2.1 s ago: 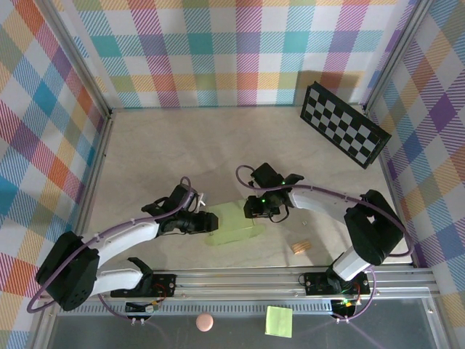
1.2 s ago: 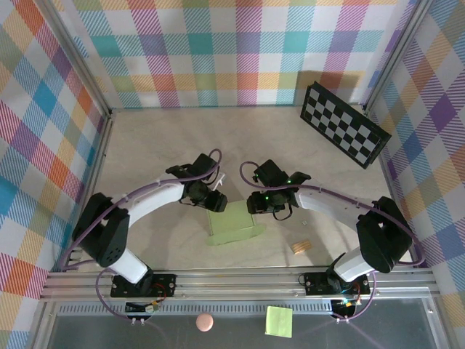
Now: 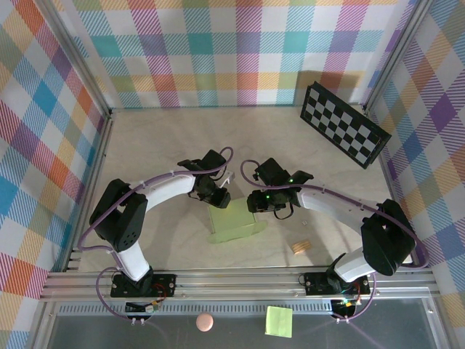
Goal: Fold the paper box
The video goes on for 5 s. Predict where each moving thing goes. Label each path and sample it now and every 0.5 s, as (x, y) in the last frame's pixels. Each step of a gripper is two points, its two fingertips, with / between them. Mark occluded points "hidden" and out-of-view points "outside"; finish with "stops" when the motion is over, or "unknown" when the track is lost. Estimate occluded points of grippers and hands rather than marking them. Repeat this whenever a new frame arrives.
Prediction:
light green paper box: (235, 220) (234, 219) (234, 219) (234, 219) (234, 218) (232, 216) (231, 213) (230, 211) stops
robot's left gripper: (219, 201)/(225, 204) (220, 200)/(225, 202) (221, 199)/(225, 201) (222, 199)/(224, 201) (222, 199)/(224, 200) (220, 197)/(222, 198) (220, 197)/(222, 198) (220, 197)/(222, 199) (203, 184)/(208, 186) (187, 185)/(197, 186) (195, 198)/(204, 199)
robot's right gripper: (252, 207)/(262, 205) (253, 207)/(262, 205) (250, 208)/(260, 205) (245, 223)/(252, 207) (245, 239)/(240, 218) (241, 229)/(236, 208) (239, 222)/(234, 205) (238, 217)/(234, 204) (238, 215)/(235, 203) (234, 213)/(232, 202) (236, 210)/(236, 196)

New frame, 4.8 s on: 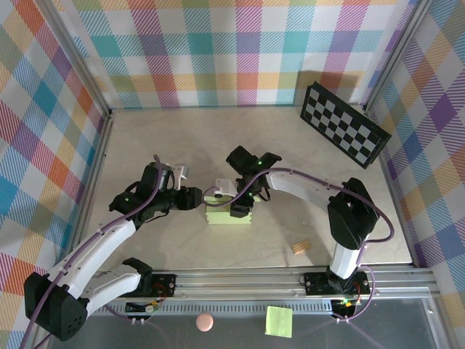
robot's left gripper: (191, 195)/(201, 196) (198, 203)/(206, 204) (201, 208)/(206, 208) (202, 209)/(206, 209) (197, 193)/(207, 196) (222, 185)/(228, 201) (227, 194)/(227, 213) (227, 203)/(227, 214) stops
robot's right gripper: (235, 213)/(234, 199) (244, 205)/(245, 192) (251, 206)/(252, 196) (251, 207)/(252, 198) (250, 206)/(252, 194) (255, 203)/(258, 189) (261, 202)/(267, 185) (259, 192)/(269, 180) (253, 197)/(260, 189) (252, 198)/(256, 194) (253, 198)/(256, 196)

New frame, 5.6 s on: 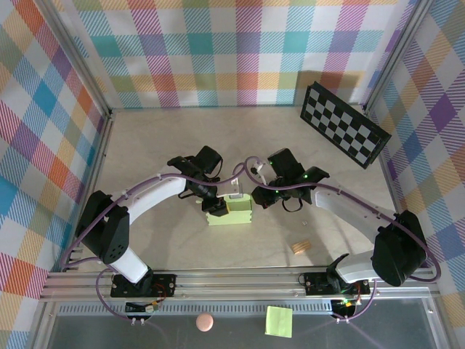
robot's left gripper: (227, 203)/(227, 212) (229, 198)/(230, 207) (228, 197)/(230, 207) (226, 190)/(228, 203) (208, 180)/(219, 193) (205, 193)/(215, 200) (206, 197)/(215, 202) (208, 196)/(214, 199) (213, 197)/(214, 197) (215, 197)/(219, 198) (214, 200)/(217, 200)

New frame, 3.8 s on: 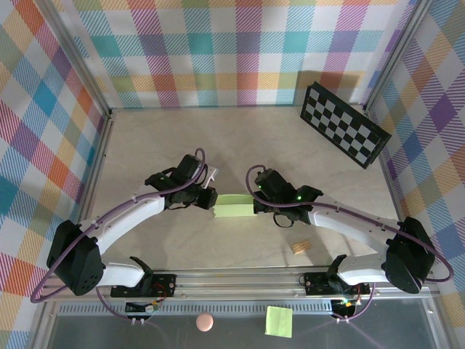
robot's left gripper: (212, 198)/(214, 199) (215, 197)/(215, 197) (215, 197)/(219, 198) (208, 198)/(217, 201) (218, 184)/(228, 200) (227, 184)/(231, 204) (231, 192)/(233, 207) (233, 195)/(233, 204) stops

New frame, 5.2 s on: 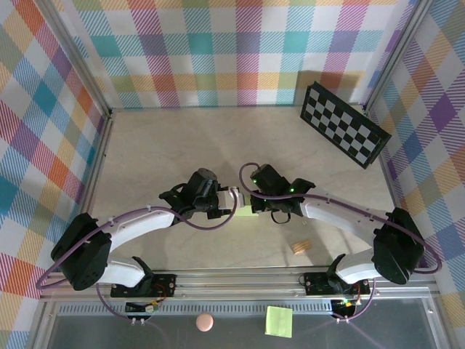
light green paper box: (237, 206) (237, 205) (236, 205) (236, 205) (236, 205) (236, 205) (236, 204) (236, 204) (236, 204) (237, 186) (235, 184)
robot's left gripper: (234, 197)/(234, 207) (220, 184)/(228, 197) (219, 193)/(221, 194) (218, 202)/(218, 202) (217, 199)/(217, 199) (214, 203)/(214, 203) (210, 197)/(215, 199) (206, 198)/(219, 197) (212, 202)/(225, 200) (214, 184)/(228, 184) (216, 181)/(229, 183)
robot's right gripper: (256, 201)/(257, 201) (255, 199)/(256, 199) (255, 199)/(256, 199) (255, 199)/(256, 199) (255, 199)/(256, 199) (255, 199)/(256, 199) (255, 198)/(260, 197) (252, 199)/(265, 198) (247, 202)/(261, 202) (245, 185)/(258, 185) (244, 189)/(259, 185)

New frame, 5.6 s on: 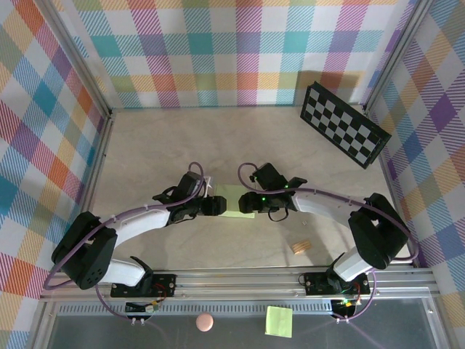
light green paper box: (235, 201) (226, 196) (216, 192) (201, 185) (178, 171) (164, 164) stops
robot's left gripper: (211, 204)/(224, 205) (210, 199)/(222, 200) (210, 198)/(218, 199) (173, 181)/(181, 179) (150, 166)/(157, 162) (143, 162)/(152, 156) (136, 159)/(153, 148) (142, 179)/(164, 171) (144, 187)/(169, 184) (148, 174)/(173, 173) (151, 172)/(175, 172)
robot's right gripper: (244, 208)/(258, 206) (249, 203)/(261, 202) (246, 198)/(253, 198) (207, 182)/(214, 182) (183, 167)/(189, 168) (172, 162)/(183, 163) (179, 163)/(199, 161) (241, 169)/(264, 164) (303, 183)/(328, 179) (309, 174)/(333, 173) (306, 169)/(329, 168)

